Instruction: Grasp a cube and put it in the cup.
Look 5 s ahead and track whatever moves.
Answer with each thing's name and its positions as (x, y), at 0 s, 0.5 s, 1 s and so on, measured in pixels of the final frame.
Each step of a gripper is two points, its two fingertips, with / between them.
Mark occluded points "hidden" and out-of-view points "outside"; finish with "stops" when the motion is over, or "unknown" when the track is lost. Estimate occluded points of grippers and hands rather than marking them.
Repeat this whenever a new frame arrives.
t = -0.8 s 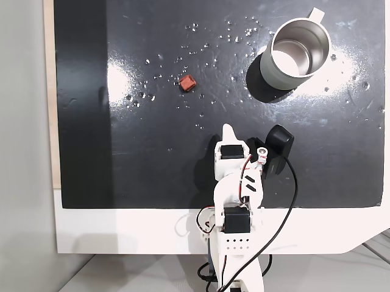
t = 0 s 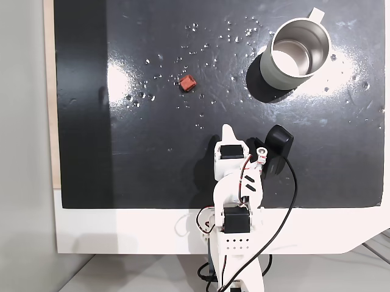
small red cube: (188, 83) (188, 83) (188, 83) hidden hidden hidden hidden hidden hidden hidden (289, 71)
gripper: (231, 128)/(231, 128) (225, 116)/(225, 116) (217, 71)/(217, 71) (197, 81)/(197, 81) (192, 89)/(191, 87) (191, 94)/(187, 76) (194, 95)/(191, 77) (195, 93)/(194, 89) (195, 91)/(194, 87) (213, 70)/(213, 65) (283, 74)/(285, 69)

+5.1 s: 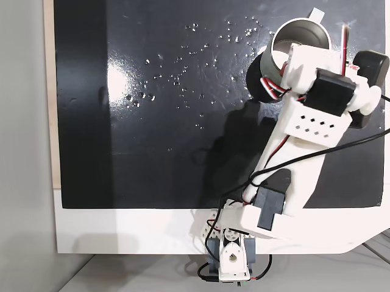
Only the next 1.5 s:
small red cube: (289, 71) (299, 61) (288, 65) (296, 54)
gripper: (294, 76)/(296, 72) (303, 67)/(304, 62) (303, 67)/(310, 42) (303, 67)/(309, 43)

